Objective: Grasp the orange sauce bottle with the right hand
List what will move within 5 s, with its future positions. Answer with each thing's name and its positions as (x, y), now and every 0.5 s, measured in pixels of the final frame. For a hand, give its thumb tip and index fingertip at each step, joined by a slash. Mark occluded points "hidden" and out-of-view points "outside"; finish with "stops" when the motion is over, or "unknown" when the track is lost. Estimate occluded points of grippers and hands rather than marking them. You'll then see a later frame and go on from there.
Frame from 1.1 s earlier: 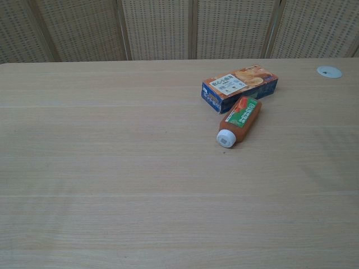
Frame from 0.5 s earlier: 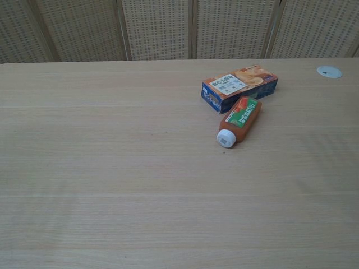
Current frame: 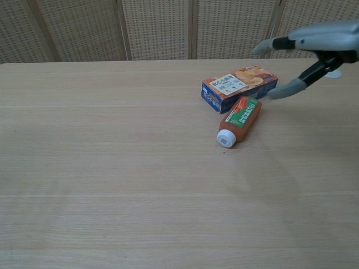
orange sauce bottle: (240, 120) (240, 120) (240, 120) (240, 120) (259, 121) (279, 122) (279, 122) (280, 119) (281, 119) (284, 118) (286, 105)
right robot hand: (268, 96)/(254, 52) (223, 131)/(211, 97) (213, 139)/(204, 106) (228, 143)/(218, 113) (250, 141)/(242, 111) (280, 136)/(273, 107) (266, 129)/(256, 99) (282, 123)/(256, 102) (289, 127)/(262, 107) (285, 126)/(263, 106) (286, 114)/(265, 92)

